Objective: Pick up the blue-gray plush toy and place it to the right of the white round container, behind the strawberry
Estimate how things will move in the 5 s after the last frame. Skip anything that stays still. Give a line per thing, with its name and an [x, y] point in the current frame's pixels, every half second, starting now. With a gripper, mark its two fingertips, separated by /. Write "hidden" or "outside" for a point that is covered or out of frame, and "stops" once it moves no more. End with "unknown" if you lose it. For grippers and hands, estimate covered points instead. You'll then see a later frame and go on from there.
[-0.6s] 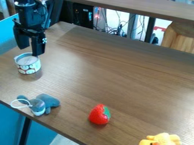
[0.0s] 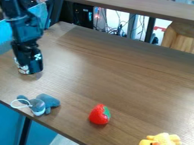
blue-gray plush toy: [40, 104] [40, 104] [40, 104] [40, 104] [38, 104] [37, 103] [35, 100] [23, 82] [29, 69] [52, 60] [74, 59]
black robot gripper: [23, 65]/[35, 72] [28, 73]/[42, 80] [33, 80]/[49, 88] [36, 88]/[53, 97] [32, 97]/[48, 108] [31, 102]/[46, 112] [30, 98]/[43, 107] [18, 82]/[31, 90] [24, 69]/[37, 77] [48, 61]/[61, 68] [69, 61]/[81, 67]

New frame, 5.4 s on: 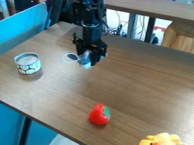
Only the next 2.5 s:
blue-gray plush toy: [87, 58] [94, 58] [103, 65] [102, 67] stops
black robot gripper: [82, 59]/[93, 65] [89, 59]/[100, 64] [96, 65]/[110, 72] [93, 62]/[109, 70] [82, 54]/[100, 60] [77, 77]/[94, 86]

